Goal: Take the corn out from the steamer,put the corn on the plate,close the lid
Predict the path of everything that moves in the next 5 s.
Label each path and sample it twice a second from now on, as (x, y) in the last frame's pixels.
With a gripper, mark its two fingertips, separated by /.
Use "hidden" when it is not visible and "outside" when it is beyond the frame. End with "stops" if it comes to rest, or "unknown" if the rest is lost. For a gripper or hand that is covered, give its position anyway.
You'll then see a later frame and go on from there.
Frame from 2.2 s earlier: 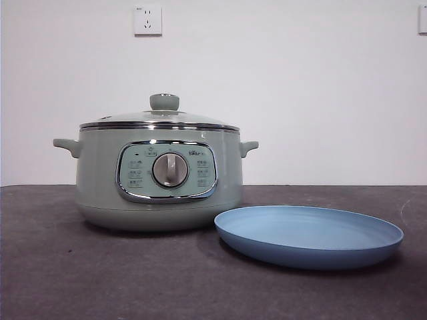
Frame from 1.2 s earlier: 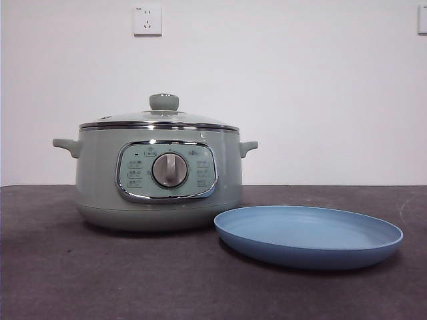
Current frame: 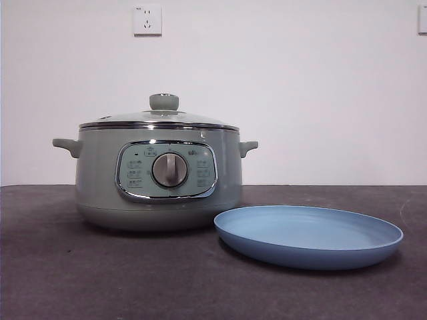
glass lid with knob: (159, 116) (159, 116) (159, 116) (159, 116) (159, 116) (159, 116) (159, 116) (159, 115) (153, 96) (136, 46) (92, 3)
left gripper: outside outside outside (110, 49)/(150, 27) (139, 95)/(179, 85) (144, 111)/(183, 108) (154, 110)/(184, 109) (158, 109)/(181, 108) (153, 88)/(176, 86) (140, 35)/(165, 31) outside

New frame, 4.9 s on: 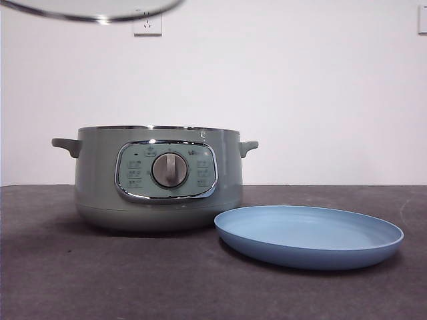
yellow corn cob: hidden hidden hidden hidden hidden hidden (228, 0) (264, 44) (330, 124) (312, 218) (310, 224)
right gripper: outside (269, 6)/(316, 26) (176, 38)/(229, 75) (138, 103)/(191, 122) (137, 162)/(187, 173) (135, 185)/(179, 192) (180, 86)/(209, 89) (241, 47)/(272, 45) (292, 131)/(329, 122) (277, 219)/(314, 210) (272, 226)/(319, 220)

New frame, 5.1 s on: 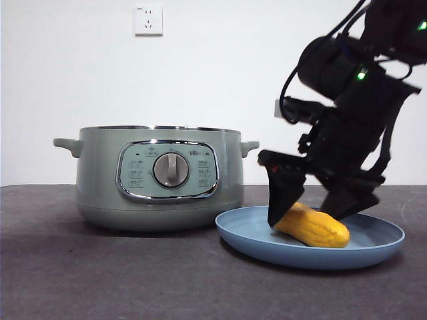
glass lid with knob: hidden (93, 7) (140, 65) (158, 104) (159, 113) stops
left gripper: outside outside (138, 48)/(165, 47) (158, 93)/(181, 90) (159, 108)/(181, 105) (159, 109)/(181, 106) (158, 110)/(181, 107) (154, 110)/(184, 109) (142, 92)/(181, 88) (127, 64)/(171, 55) (71, 43)/(115, 15)
right gripper: (271, 226)/(320, 221) (300, 86)/(364, 108) outside outside outside outside outside outside outside outside outside

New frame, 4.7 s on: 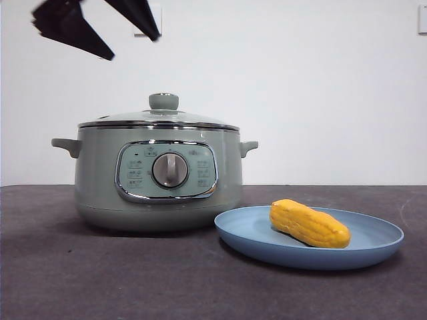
left gripper: (113, 58)/(157, 39) (46, 34)/(90, 0) (35, 18)/(77, 0) (41, 6)/(82, 0) (43, 1)/(83, 0) outside outside outside outside outside outside

